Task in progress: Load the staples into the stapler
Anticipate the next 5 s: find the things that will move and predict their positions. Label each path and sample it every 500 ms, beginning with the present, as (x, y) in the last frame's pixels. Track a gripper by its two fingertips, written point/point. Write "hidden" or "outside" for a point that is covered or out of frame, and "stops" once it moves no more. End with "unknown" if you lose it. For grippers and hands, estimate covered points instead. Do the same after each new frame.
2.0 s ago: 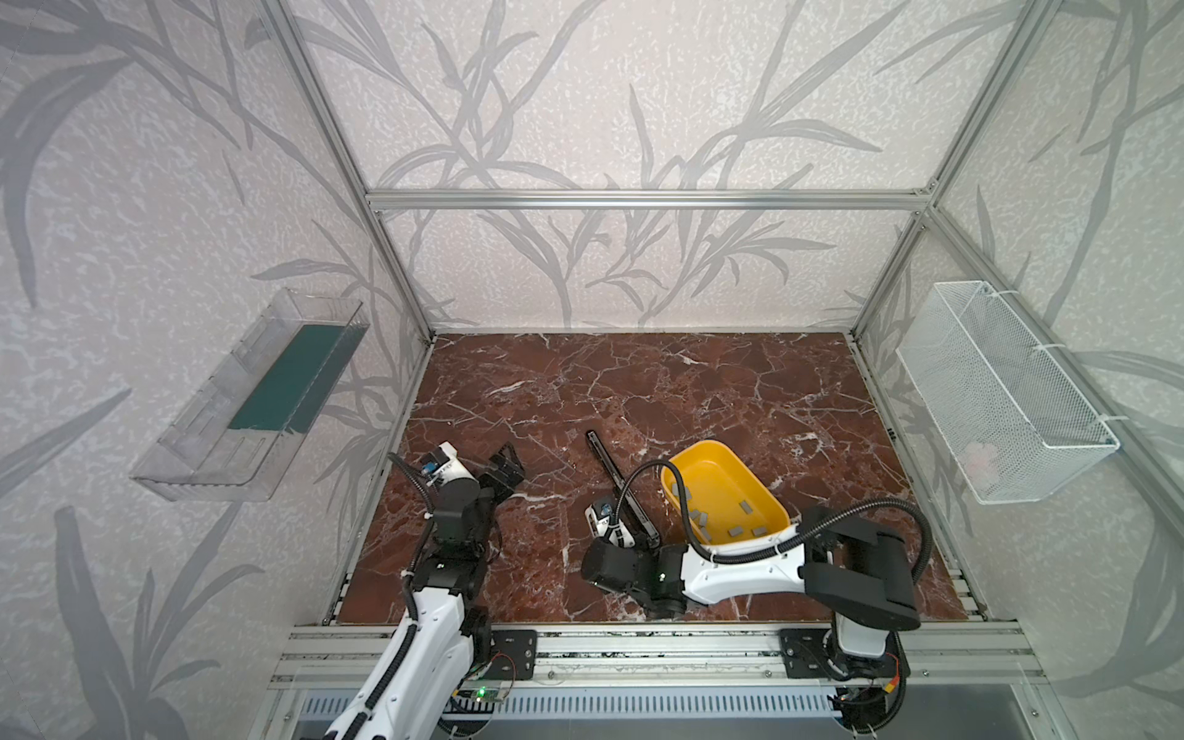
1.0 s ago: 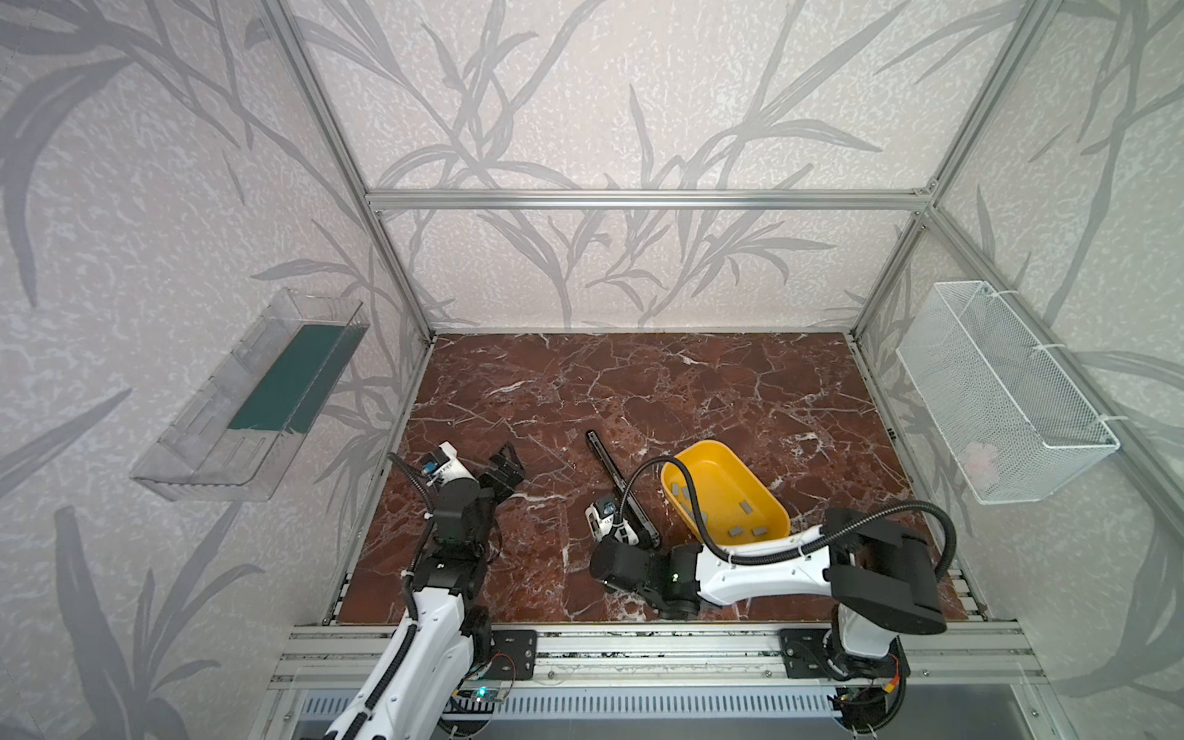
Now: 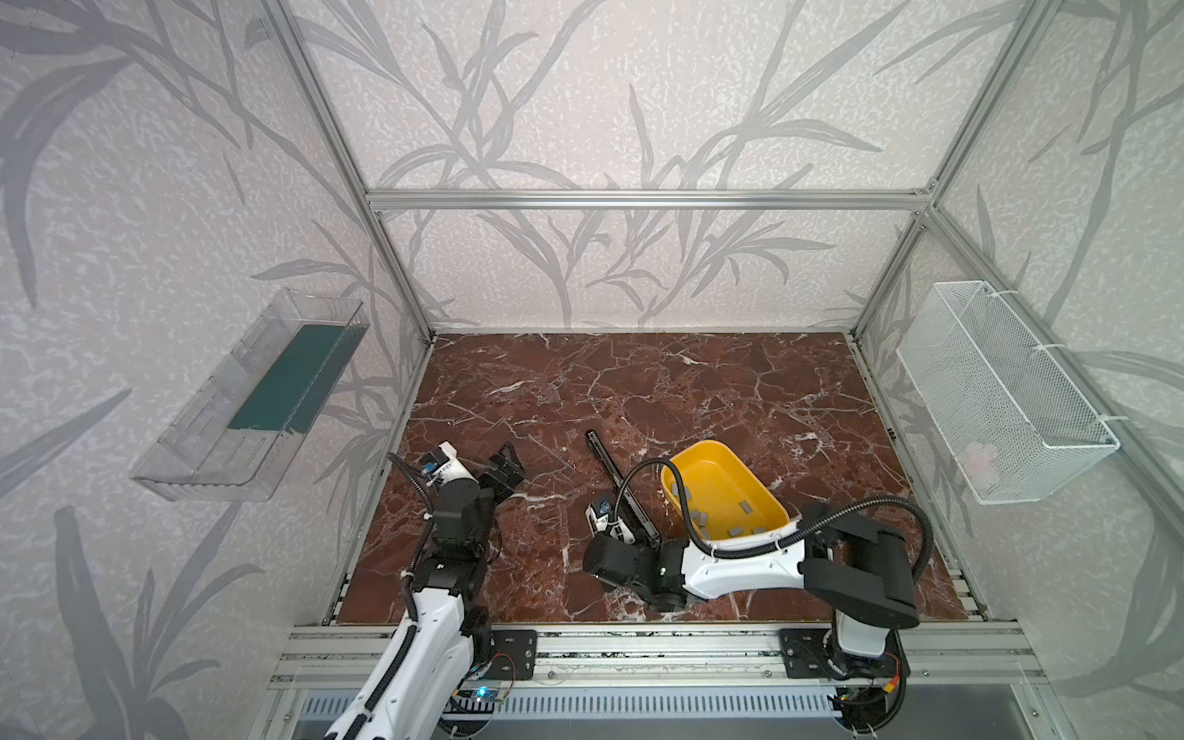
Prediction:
robot's left gripper: (477, 462)/(509, 441) (484, 459)/(515, 441) (481, 456)/(513, 439) (478, 459)/(511, 441) (479, 460)/(512, 442) (485, 461)/(519, 444) (488, 461)/(521, 444) (488, 461)/(522, 444) (489, 461)/(522, 444) (489, 460)/(521, 444) (505, 451)/(531, 435)
robot's right gripper: (602, 546)/(608, 542) (598, 555)/(620, 540) (570, 569)/(599, 552) (592, 541)/(616, 535) (575, 575)/(596, 570) (584, 587)/(606, 572) (596, 581)/(619, 560) (596, 578)/(617, 558) (599, 567)/(615, 553) stops

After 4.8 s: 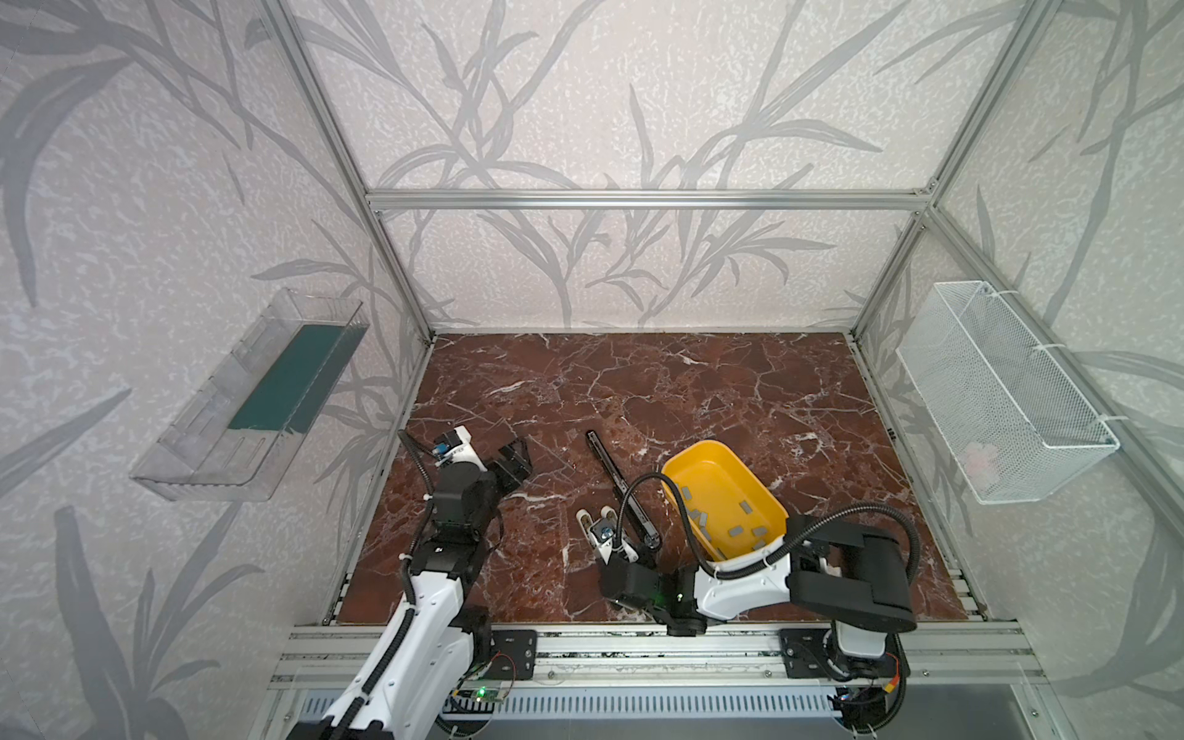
robot's left gripper: (495, 452)/(523, 436) (513, 469)/(541, 454) (516, 486)/(544, 472) (530, 494)/(555, 484) (543, 500)/(566, 492) (554, 520)/(571, 515) (560, 523)/(576, 519) stops
robot's right gripper: (598, 564)/(609, 554) (594, 564)/(605, 554) (587, 563)/(597, 554) (582, 563)/(592, 554) (582, 563)/(592, 554) (581, 563)/(591, 554) (580, 564)/(590, 554) (579, 566)/(591, 554) (582, 577)/(597, 560) (584, 568)/(588, 563) (580, 556)/(583, 552)

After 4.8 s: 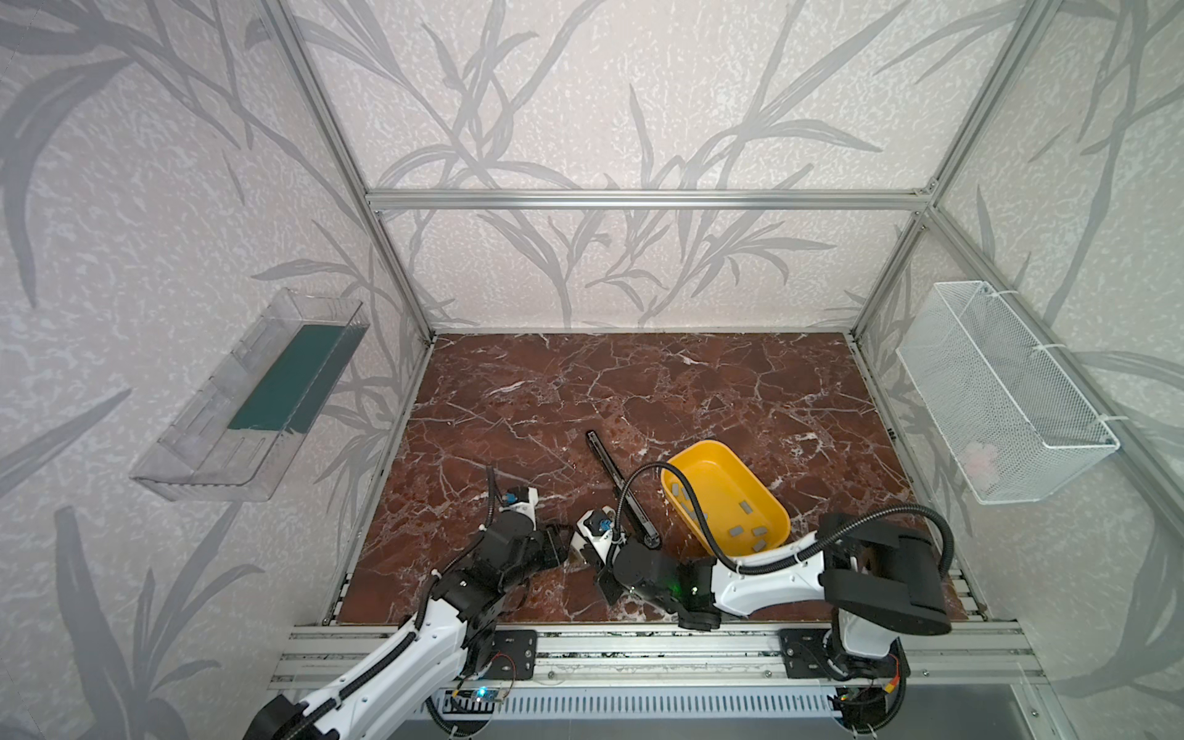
small beige stapler: (583, 548) (583, 548) (583, 548) (583, 548) (583, 548) (582, 548) (578, 549) (575, 545) (563, 527) (553, 514) (551, 516)
robot's left gripper: (557, 531)/(573, 528) (557, 531)/(573, 528) (557, 531)/(573, 528) (557, 531)/(573, 528) (557, 531)/(573, 528) (553, 529)/(573, 526) (512, 460)/(540, 452) (503, 462)/(535, 456) (485, 463)/(520, 454) stops
robot's right gripper: (580, 553)/(584, 549) (577, 558)/(580, 554) (574, 558)/(578, 554) (573, 558)/(577, 554) (575, 558)/(578, 555) (573, 563)/(585, 550) (576, 574)/(601, 547) (572, 571)/(590, 553) (562, 552)/(574, 543) (540, 531)/(561, 519) (559, 553)/(587, 530)

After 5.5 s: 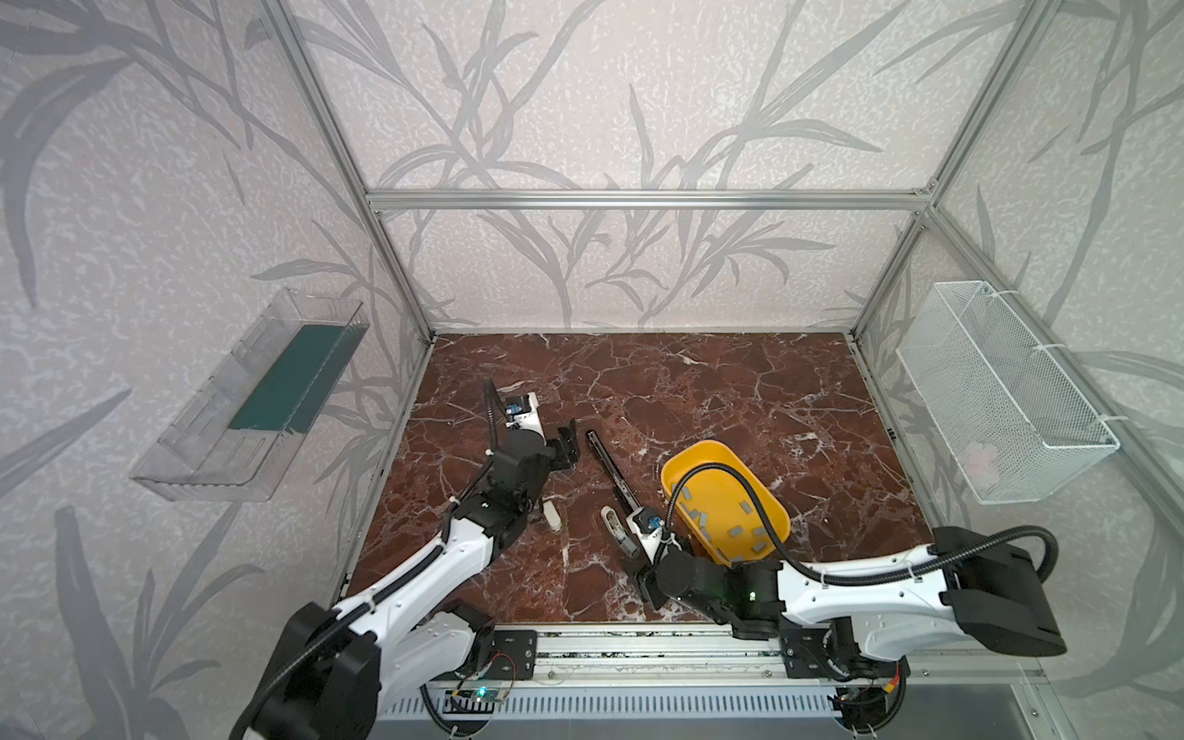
small beige stapler: (618, 531) (618, 531) (618, 531) (618, 531) (618, 527) (617, 527) (614, 525) (611, 519) (605, 507) (601, 499) (601, 498)
robot's left gripper: (544, 423)/(576, 421) (556, 431)/(589, 433) (560, 433)/(593, 435) (560, 434)/(592, 437) (560, 434)/(592, 437) (560, 435)/(592, 437) (547, 443)/(574, 439) (557, 451)/(573, 445) (572, 459)/(581, 455) (582, 464)/(586, 462) (592, 458)/(593, 458)
robot's right gripper: (619, 562)/(643, 540) (642, 575)/(662, 555) (626, 580)/(645, 560) (620, 568)/(640, 551) (617, 560)/(632, 547) (620, 558)/(632, 548) (622, 556)/(632, 548) (613, 547)/(624, 539) (609, 535)/(620, 528) (602, 526)/(613, 520) (599, 520)/(609, 513)

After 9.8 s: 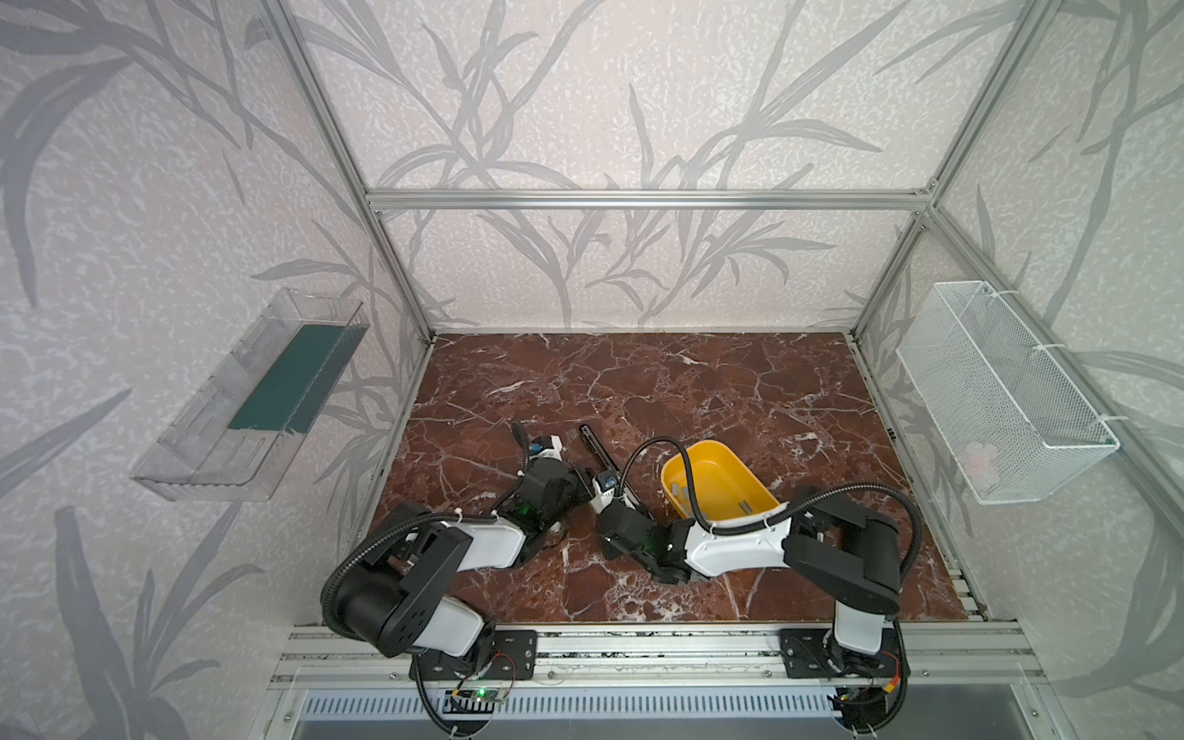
small beige stapler: (601, 503) (599, 503) (596, 501) (596, 501) (588, 498) (579, 502) hidden (577, 503) stops
robot's left gripper: (594, 469)/(595, 468) (593, 465)/(593, 465) (581, 459)/(583, 458) (546, 446)/(553, 443) (528, 439)/(537, 435) (526, 440)/(535, 436) (526, 440)/(535, 436) (528, 440)/(540, 436) (537, 444)/(550, 441) stops
robot's right gripper: (598, 518)/(607, 513) (595, 518)/(606, 512) (591, 521)/(608, 510) (591, 522)/(611, 509) (586, 522)/(600, 513) (574, 518)/(586, 510) (570, 523)/(588, 513) (598, 516)/(623, 500) (638, 523)/(662, 507) (635, 538)/(660, 521) (636, 528)/(660, 512)

